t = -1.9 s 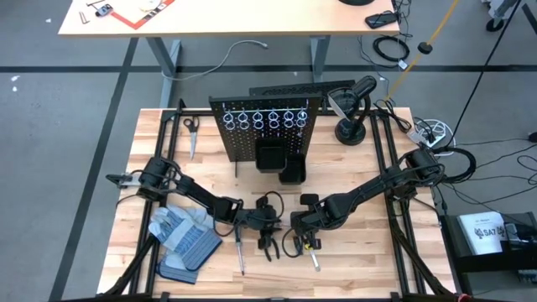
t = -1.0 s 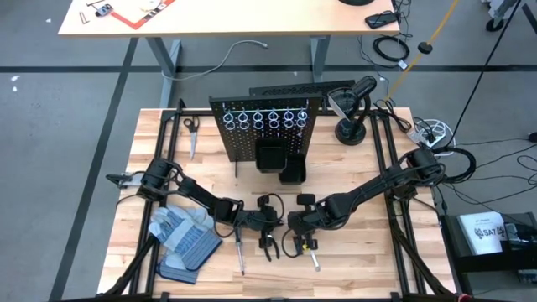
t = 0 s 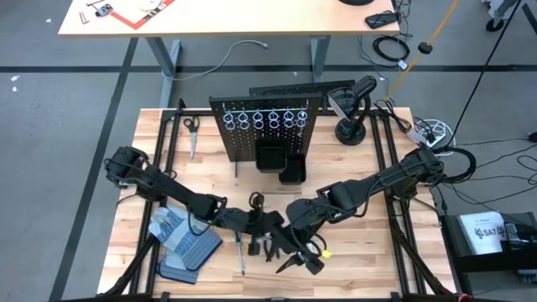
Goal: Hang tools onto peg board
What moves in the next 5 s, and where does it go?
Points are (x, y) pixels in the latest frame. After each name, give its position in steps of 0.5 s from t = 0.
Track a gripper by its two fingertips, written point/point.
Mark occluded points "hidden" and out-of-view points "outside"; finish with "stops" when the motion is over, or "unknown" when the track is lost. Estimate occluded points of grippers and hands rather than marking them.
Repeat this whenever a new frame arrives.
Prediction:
small screwdriver: (263, 238) hidden hidden hidden hidden hidden (266, 234) (265, 223) (264, 209) (263, 195) (264, 137)
robot's left gripper: (280, 228)/(280, 229) (279, 230)/(279, 231) (279, 230)/(279, 231) (279, 230)/(279, 231) (279, 230)/(279, 231) (280, 226)/(280, 227) (280, 225)/(280, 226) (280, 224)/(280, 226) (279, 220)/(279, 225) (258, 202)/(260, 210) (249, 198)/(252, 206)
robot's right gripper: (275, 272)/(267, 262) (263, 256)/(258, 244) (252, 255)/(252, 245) (250, 254)/(250, 246) (273, 258)/(270, 247) (288, 238)/(286, 227) (286, 226)/(285, 216) (285, 224)/(285, 221) (282, 221)/(282, 220) (275, 199)/(275, 199) (269, 135)/(269, 135)

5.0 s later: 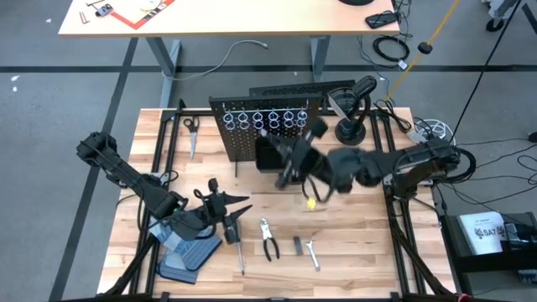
small screwdriver: (264, 137) (276, 106) (304, 103) (296, 106) (280, 108) (281, 105) (282, 106) (282, 106) (285, 115) (288, 122) (288, 122)
robot's right gripper: (269, 135)/(269, 135) (273, 106)/(274, 106) (299, 103)/(299, 103) (295, 104)/(295, 103) (280, 105)/(280, 104) (279, 102)/(279, 102) (280, 101)/(280, 101) (280, 102)/(280, 101) (277, 105)/(280, 101) (280, 105)/(288, 97) (264, 143)/(269, 129)

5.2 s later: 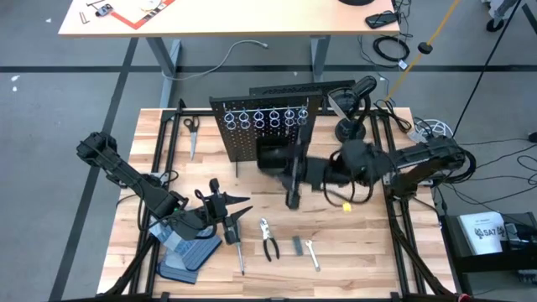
silver wrench: (313, 256) (313, 256) hidden hidden hidden hidden hidden hidden hidden hidden (298, 228)
robot's left gripper: (251, 199)/(253, 207) (252, 202)/(254, 210) (255, 202)/(257, 210) (255, 202)/(257, 210) (255, 202)/(257, 210) (255, 202)/(257, 210) (255, 202)/(257, 210) (255, 202)/(257, 210) (254, 215)/(254, 224) (261, 219)/(260, 226) (273, 220)/(273, 227)
robot's right gripper: (258, 170)/(260, 157) (280, 218)/(279, 209) (305, 239)/(306, 231) (312, 256)/(315, 251) (310, 260)/(314, 256) (314, 254)/(317, 250) (315, 247)/(316, 245) (312, 238)/(312, 238) (302, 224)/(302, 224) (296, 224)/(296, 224) (310, 236)/(310, 236)

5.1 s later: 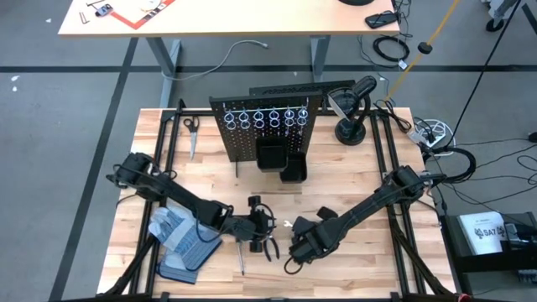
robot's left gripper: (276, 220)/(276, 227) (277, 221)/(278, 228) (283, 225)/(283, 232) (283, 223)/(283, 230) (284, 219)/(284, 226) (287, 217)/(287, 223) (286, 218)/(286, 225) (283, 222)/(282, 229) (282, 219)/(281, 226) (289, 223)/(287, 229) (288, 224)/(288, 230)

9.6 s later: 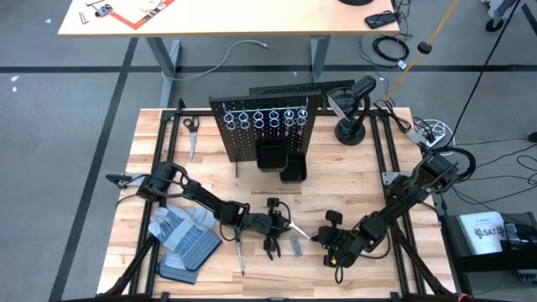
silver wrench: (300, 231) (301, 232) (301, 232) (301, 232) (301, 231) (301, 230) (301, 234) (301, 239) (302, 245) (302, 244) (279, 231)
robot's left gripper: (291, 223)/(290, 229) (291, 219)/(290, 225) (292, 224)/(290, 230) (290, 222)/(289, 228) (290, 224)/(290, 224) (287, 215)/(286, 221) (288, 217)/(286, 227) (290, 232)/(287, 240) (292, 240)/(291, 242) (292, 242)/(292, 243) (284, 230)/(284, 231)
robot's right gripper: (314, 238)/(314, 238) (315, 238)/(315, 238) (314, 237)/(314, 237) (314, 237)/(314, 237) (314, 237)/(314, 237) (314, 237)/(314, 237) (314, 237)/(314, 237) (315, 238)/(315, 238) (315, 238)/(315, 238) (315, 239)/(315, 239) (309, 227)/(310, 225)

